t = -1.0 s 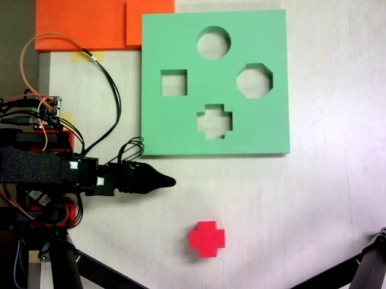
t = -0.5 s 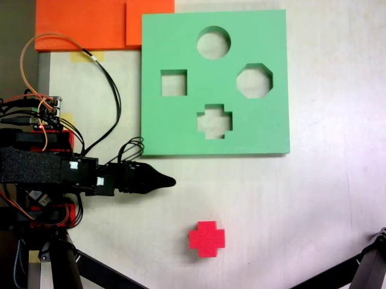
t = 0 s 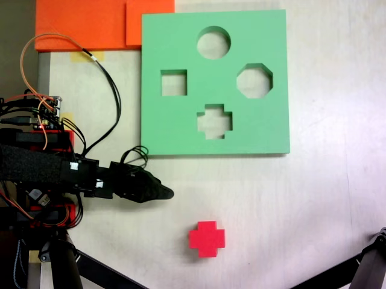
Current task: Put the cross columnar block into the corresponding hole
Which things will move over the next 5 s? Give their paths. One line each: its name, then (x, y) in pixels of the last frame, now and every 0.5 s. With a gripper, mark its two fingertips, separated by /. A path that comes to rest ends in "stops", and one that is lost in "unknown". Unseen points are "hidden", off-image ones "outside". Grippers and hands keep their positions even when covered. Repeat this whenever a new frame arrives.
red cross-shaped block: (207, 239) (207, 239) (207, 239) (207, 239) (207, 239) (207, 239) (207, 239) (204, 235) (189, 227) (196, 180) (205, 139)
black robot gripper: (173, 193)/(173, 195) (157, 187)/(151, 221) (159, 191)/(143, 241) (176, 202)/(166, 261) (199, 210)/(195, 265) (207, 217)/(206, 272) (207, 220)/(205, 269) (203, 219)/(200, 259) (188, 208)/(183, 246) (190, 159)/(184, 199) (199, 118)/(194, 157)

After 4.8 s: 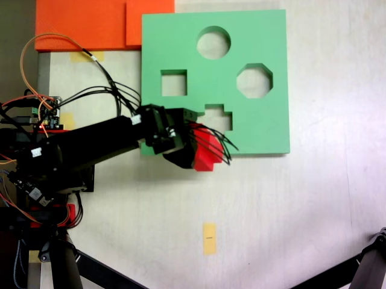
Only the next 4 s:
red cross-shaped block: (202, 148) (209, 125) (213, 116) (213, 115) (213, 118) stops
black robot gripper: (196, 126)/(191, 166) (203, 104)/(198, 143) (207, 95)/(203, 133) (210, 94)/(205, 132) (209, 95)/(205, 141) (203, 107)/(201, 159) (182, 164)/(184, 200) (188, 196)/(189, 204) (177, 186)/(178, 188)

